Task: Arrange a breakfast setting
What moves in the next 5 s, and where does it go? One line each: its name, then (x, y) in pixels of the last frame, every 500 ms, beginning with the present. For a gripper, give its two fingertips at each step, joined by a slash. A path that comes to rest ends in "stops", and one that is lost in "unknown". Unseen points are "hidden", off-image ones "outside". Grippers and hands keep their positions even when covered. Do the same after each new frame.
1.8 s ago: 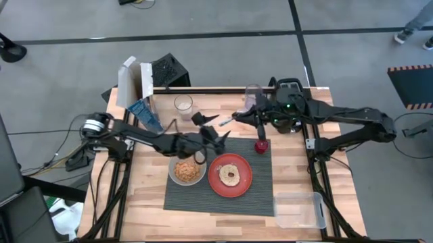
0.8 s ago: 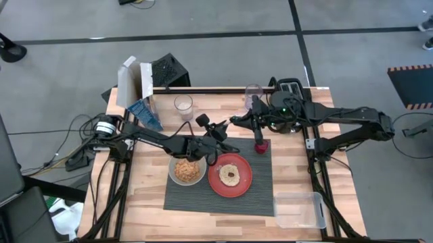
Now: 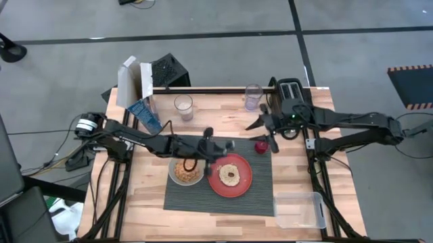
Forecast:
spoon with blue handle: (225, 148) (227, 158) (228, 164) (227, 165) (230, 148) (229, 133) (223, 123) (219, 120) stops
robot's left gripper: (229, 152)/(229, 154) (229, 172)/(228, 174) (229, 172)/(228, 174) (230, 168)/(229, 170) (227, 151)/(227, 159) (219, 126)/(225, 136) (216, 120)/(224, 129) (214, 118)/(220, 123) (214, 119)/(218, 123) stops
robot's right gripper: (248, 140)/(246, 129) (236, 153)/(231, 142) (231, 163)/(225, 153) (229, 160)/(228, 157) (230, 145)/(230, 143) (229, 114)/(229, 113) (225, 111)/(226, 109) (223, 110)/(224, 108) stops

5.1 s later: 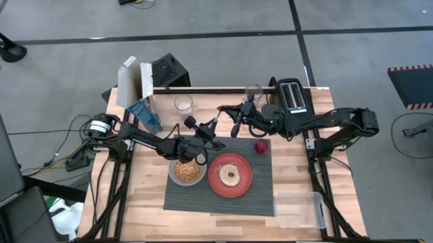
spoon with blue handle: (216, 119) (216, 121) (197, 133) (176, 145) (163, 156) (167, 163) (171, 167) (172, 167) (173, 169) stops
bowl of cereal: (187, 167) (187, 167) (187, 167) (187, 167) (187, 167) (188, 167) (190, 167) (193, 166) stops
robot's left gripper: (215, 120)/(216, 121) (214, 121)/(215, 122) (203, 133)/(204, 135) (174, 153)/(175, 154) (158, 163)/(159, 163) (164, 169)/(165, 170) (171, 172)/(173, 172) stops
robot's right gripper: (222, 108)/(223, 106) (224, 112)/(227, 106) (240, 138)/(241, 129) (243, 154)/(244, 146) (243, 167)/(243, 159) (247, 177)/(246, 169) stops

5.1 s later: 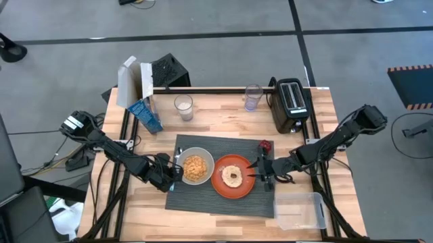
red apple: (265, 147) (262, 148) (262, 148) (262, 148) (262, 148) (260, 145) (258, 140) stops
clear plastic container: (299, 211) (299, 211) (299, 211) (300, 212) (299, 218) stops
robot's left gripper: (173, 173)/(176, 173) (170, 170)/(175, 171) (169, 173)/(173, 177) (165, 178)/(169, 183) (166, 182)/(169, 187) (166, 182)/(169, 187) (165, 182)/(168, 187) (155, 161)/(159, 165) (158, 156)/(162, 160) (161, 152)/(165, 157) (165, 151)/(169, 156)
robot's right gripper: (248, 176)/(247, 168) (248, 176)/(247, 168) (259, 188)/(258, 181) (261, 187)/(260, 184) (258, 186)/(258, 184) (258, 177)/(258, 176) stops

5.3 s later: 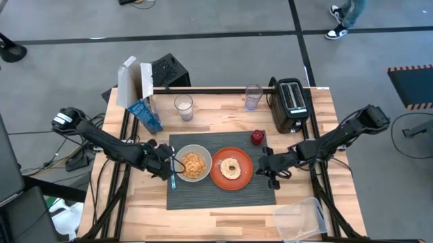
robot's left gripper: (167, 155)/(170, 161) (184, 154)/(185, 161) (200, 155)/(200, 156) (187, 147)/(187, 147) (176, 144)/(176, 144) (173, 146)/(173, 146) (169, 145)/(169, 145) stops
robot's right gripper: (256, 174)/(256, 173) (253, 168)/(252, 166) (262, 151)/(262, 149) (272, 145)/(272, 144) (272, 146)/(272, 144) (269, 148)/(269, 147) (269, 148)/(269, 146) (271, 144)/(270, 143) stops

